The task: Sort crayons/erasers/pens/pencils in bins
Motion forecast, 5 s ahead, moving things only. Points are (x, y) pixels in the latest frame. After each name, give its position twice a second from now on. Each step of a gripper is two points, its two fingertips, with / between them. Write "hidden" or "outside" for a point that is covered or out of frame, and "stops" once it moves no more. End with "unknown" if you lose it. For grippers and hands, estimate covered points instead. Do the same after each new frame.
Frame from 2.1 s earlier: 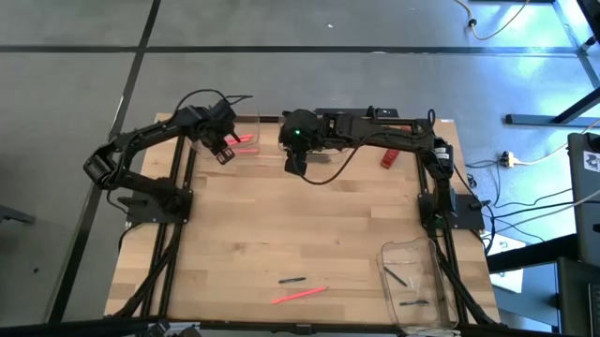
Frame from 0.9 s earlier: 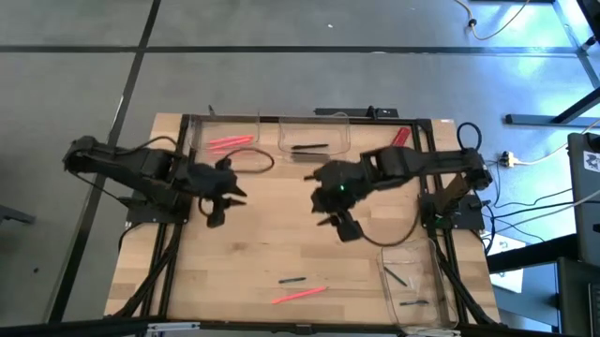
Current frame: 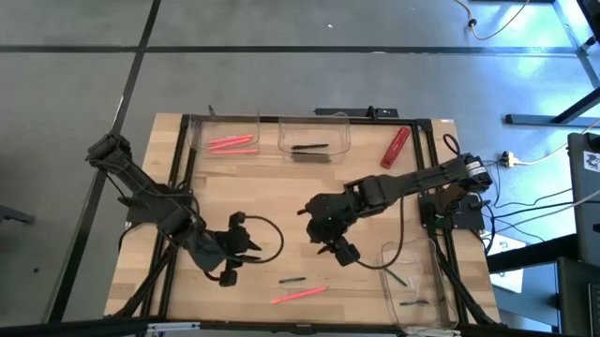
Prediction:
robot's right gripper: (319, 253)/(312, 243) (302, 256)/(297, 245) (307, 274)/(302, 263) (300, 278)/(295, 268) (299, 281)/(294, 271) (299, 286)/(293, 277) (298, 283)/(293, 274) (297, 281)/(293, 273) (296, 275)/(296, 275) (296, 275)/(296, 274) (301, 270)/(300, 268)

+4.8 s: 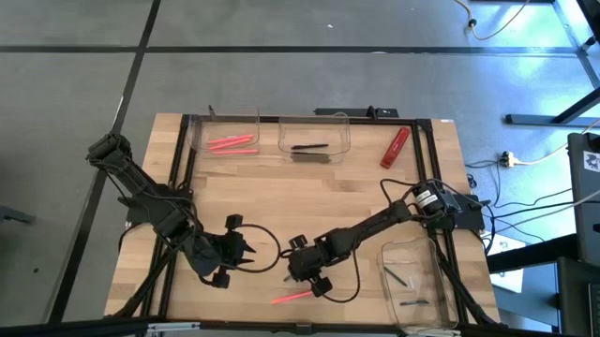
dark green crayon: (294, 273) (297, 270) (297, 270) (297, 269) (296, 269) hidden hidden hidden hidden (272, 207) (272, 204)
robot's left gripper: (255, 253)/(253, 261) (255, 253)/(253, 260) (255, 253)/(253, 260) (255, 253)/(253, 260) (255, 253)/(253, 260) (255, 253)/(253, 260) (255, 253)/(253, 260) (250, 239)/(249, 245) (251, 227)/(251, 233) (251, 225)/(252, 231) (254, 216)/(255, 221)
robot's right gripper: (298, 272)/(298, 271) (302, 269)/(300, 265) (304, 268)/(301, 263) (304, 268)/(304, 267) (303, 268)/(303, 268) (304, 268)/(304, 267) (302, 267)/(302, 266) (293, 242)/(292, 239) (282, 227)/(280, 217) (278, 209)/(275, 199) (277, 203)/(274, 194)

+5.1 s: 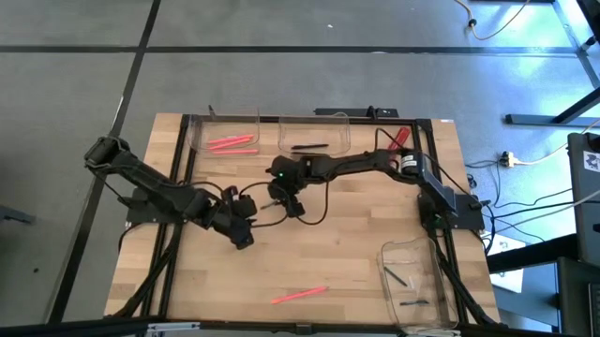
dark green crayon: (272, 204) (272, 204) (273, 206) (281, 205) (285, 204) (288, 203) (290, 202) hidden hidden hidden (288, 200)
robot's right gripper: (276, 204)/(273, 195) (277, 207)/(274, 199) (278, 205)/(278, 203) (289, 207)/(288, 205) (298, 205)/(298, 203) (300, 205)/(300, 204) (300, 206)/(299, 203) (302, 205)/(301, 202) (300, 205)/(300, 203) stops

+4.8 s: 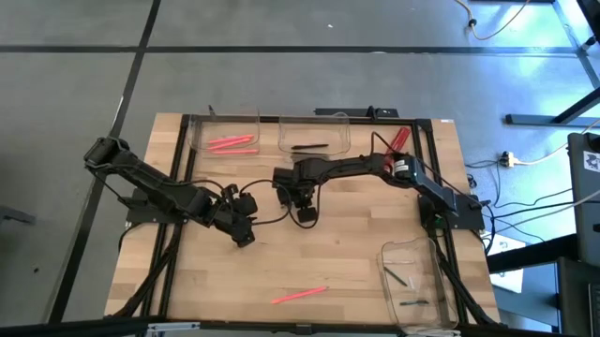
robot's left gripper: (254, 212)/(256, 218) (254, 213)/(256, 219) (248, 224)/(249, 230) (239, 233)/(239, 240) (239, 234)/(239, 241) (240, 235)/(240, 242) (246, 233)/(244, 240) (254, 227)/(253, 234) (265, 219)/(264, 226) (272, 214)/(271, 221) (272, 222)/(269, 229)
robot's right gripper: (299, 204)/(299, 202) (299, 201)/(298, 199) (298, 196)/(298, 194) (303, 201)/(303, 198) (312, 218)/(312, 215) (319, 237)/(320, 234) (328, 254)/(330, 251) (342, 268)/(343, 265) (353, 271)/(354, 268) (390, 254)/(392, 252) (405, 274)/(408, 273)

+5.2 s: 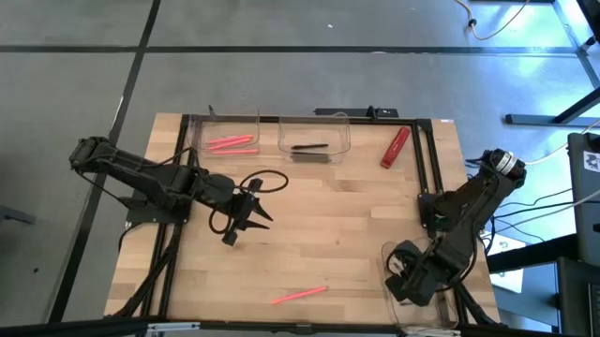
robot's left gripper: (272, 221)/(269, 228) (272, 222)/(269, 228) (272, 222)/(269, 228) (265, 228)/(262, 234) (236, 268)/(233, 274) (248, 272)/(247, 279) (267, 292)/(267, 299) (274, 298)/(274, 305) (276, 300)/(277, 306) (274, 295)/(275, 302) (275, 295)/(277, 301)
robot's right gripper: (407, 282)/(409, 281) (404, 280)/(406, 278) (402, 282)/(405, 281) (398, 291)/(404, 288) (366, 261)/(368, 253) (362, 250)/(363, 241) (368, 247)/(367, 238) stops

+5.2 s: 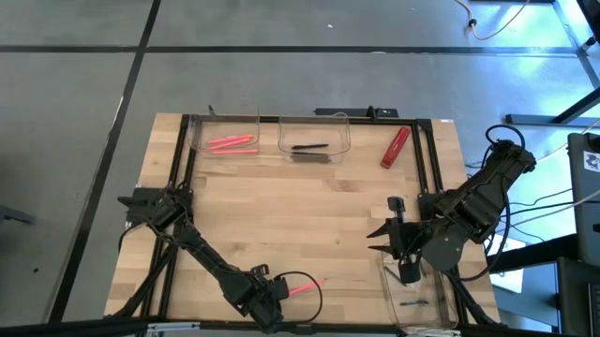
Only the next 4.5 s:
pink pen: (298, 289) (299, 289) (300, 290) (297, 263) (256, 185) (228, 135) (225, 124) (230, 131) (230, 137) (230, 138)
robot's left gripper: (276, 295)/(277, 301) (277, 296)/(277, 298) (276, 299)/(276, 299) (279, 283)/(279, 283) (246, 203)/(246, 204) (213, 145)/(213, 146) (215, 138)/(216, 139) (213, 147)/(214, 147) (217, 143)/(220, 146) (216, 145)/(219, 147)
robot's right gripper: (369, 247)/(367, 238) (369, 247)/(367, 238) (369, 246)/(368, 238) (370, 246)/(368, 237) (365, 235)/(364, 226) (348, 189)/(350, 181) (345, 175)/(348, 168) stops

